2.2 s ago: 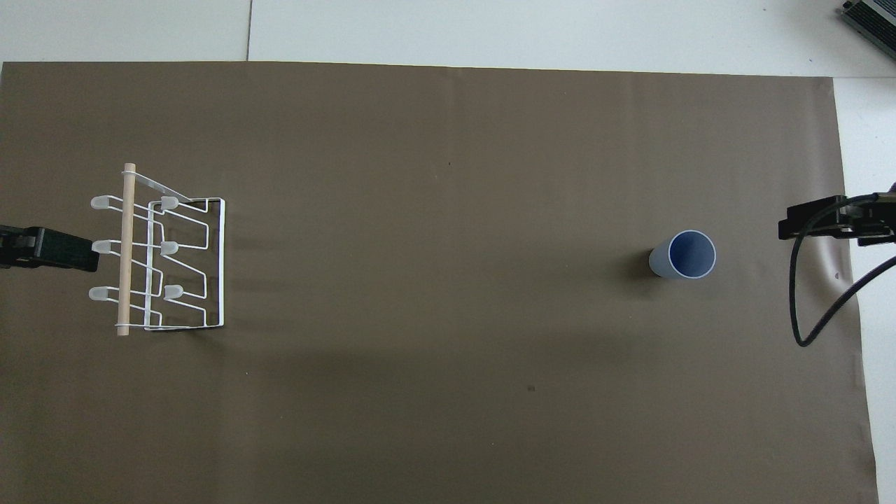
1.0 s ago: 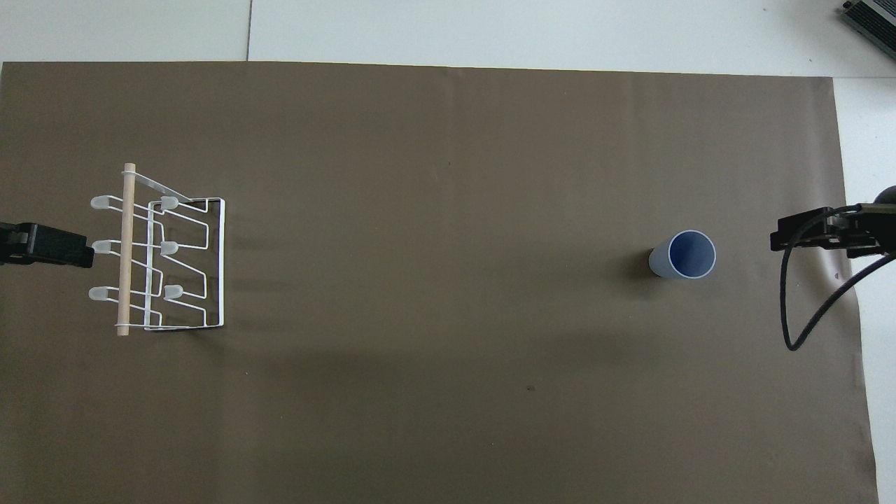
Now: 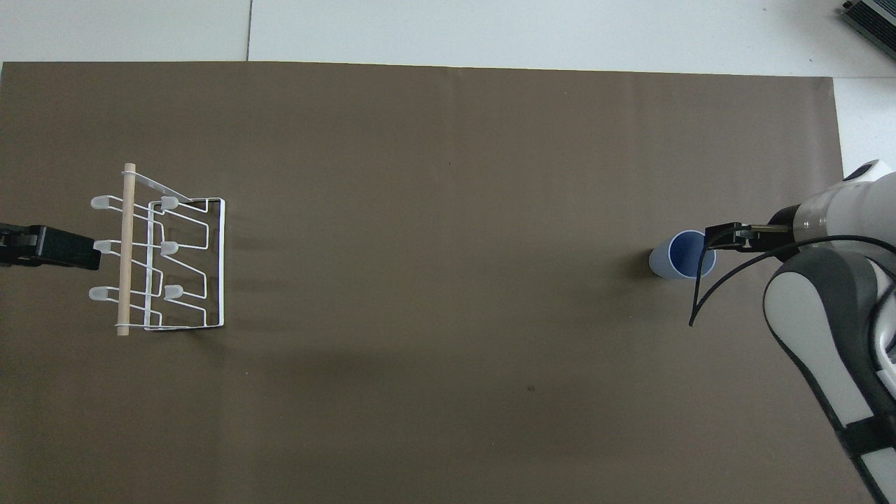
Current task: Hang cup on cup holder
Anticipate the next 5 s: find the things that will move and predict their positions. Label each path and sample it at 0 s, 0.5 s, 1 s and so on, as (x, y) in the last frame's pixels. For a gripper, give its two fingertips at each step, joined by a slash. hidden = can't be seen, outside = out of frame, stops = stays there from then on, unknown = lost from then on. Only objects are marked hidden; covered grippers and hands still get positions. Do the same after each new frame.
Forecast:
blue cup: (683, 255) (683, 255) (683, 255) (683, 255) (682, 257) (681, 258) (691, 241) (711, 227) (739, 221) (767, 216) (754, 216)
robot's left gripper: (87, 259)/(5, 257) (88, 260)/(6, 257) (93, 262)/(11, 261) (95, 262)/(14, 261) (97, 262)/(15, 261) (97, 261)/(15, 262) (97, 260)/(15, 263) (99, 253)/(17, 269) (130, 221)/(68, 268) (143, 203)/(100, 265) (169, 205)/(144, 278)
robot's right gripper: (765, 249)/(708, 243) (736, 246)/(684, 243) (730, 258)/(679, 256) (723, 260)/(681, 258) (701, 261)/(698, 260) (701, 260)/(699, 259) (710, 242)/(708, 242) (736, 229)/(734, 229) (765, 220)/(762, 220) (798, 220)/(795, 220) (795, 222)/(792, 222)

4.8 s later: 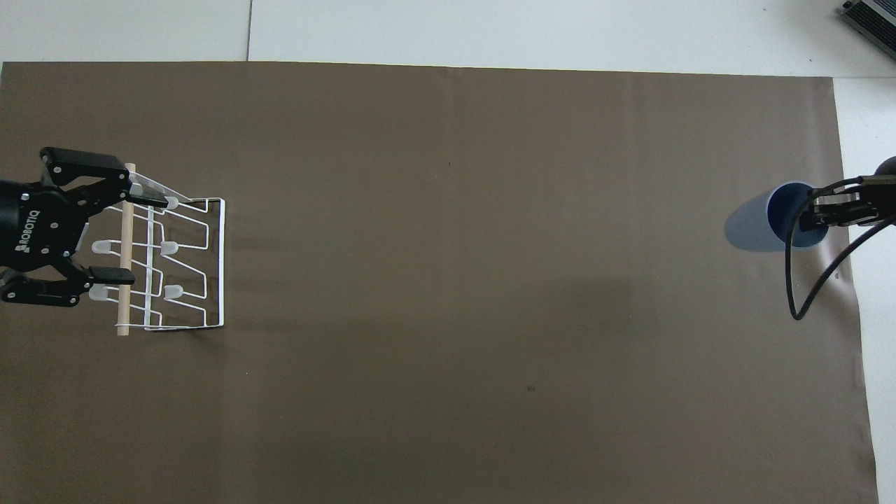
blue cup: (777, 218) (725, 214) (656, 224) (572, 237) (478, 248) (409, 260) (387, 259) (386, 259) (387, 261) (391, 264) (375, 269)
robot's left gripper: (156, 202)/(125, 272) (179, 208)/(161, 286) (189, 203)/(190, 288) (232, 210)/(237, 298) (307, 206)/(317, 296) (351, 210)/(366, 301) (362, 214)/(377, 305) (360, 216)/(376, 309) (367, 224)/(382, 299) (372, 228)/(385, 302) (360, 232)/(370, 302)
robot's right gripper: (809, 221)/(806, 221) (751, 218)/(748, 217) (680, 230)/(678, 230) (599, 245)/(597, 244) (504, 257)/(502, 256) (443, 273)/(440, 272) (420, 275)/(418, 273) (421, 275)/(418, 273) (422, 275)/(419, 274) (441, 280)/(411, 262) (470, 280)/(416, 244)

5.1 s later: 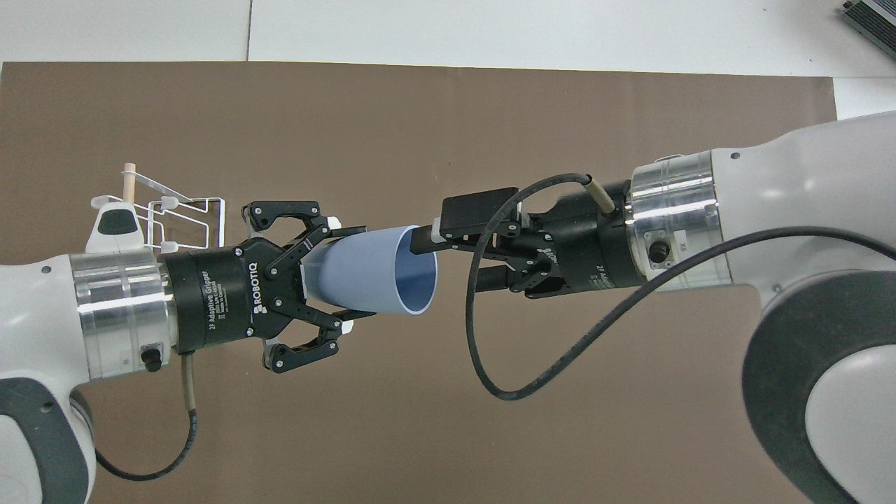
blue cup: (372, 270) (311, 263) (261, 261) (168, 235) (112, 182) (130, 158) (151, 169) (164, 191) (173, 202) (184, 208) (191, 209)
robot's left gripper: (356, 232)/(366, 302) (294, 225)/(297, 287) (250, 220)/(239, 277) (152, 196)/(123, 244) (97, 147)/(53, 188) (116, 119)/(72, 153) (137, 131)/(94, 162) (151, 152)/(109, 180) (159, 166)/(117, 194) (167, 166)/(115, 201) (159, 148)/(106, 185)
robot's right gripper: (470, 279)/(416, 243) (506, 254)/(450, 225) (600, 208)/(538, 212) (678, 189)/(608, 207) (788, 180)/(717, 186) (819, 202)/(745, 209) (842, 219)/(765, 225) (836, 228)/(758, 226) stops

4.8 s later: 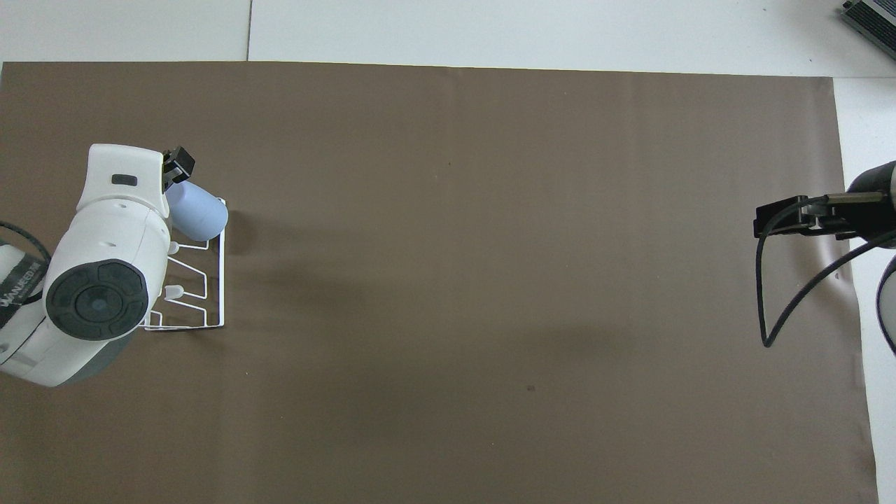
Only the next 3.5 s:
robot's left gripper: (164, 158)/(111, 194) (157, 137)/(109, 177) (151, 153)/(92, 185) (129, 210)/(54, 223) (105, 243)/(23, 241) (120, 244)/(43, 244) (93, 245)/(9, 246) (94, 243)/(11, 244)

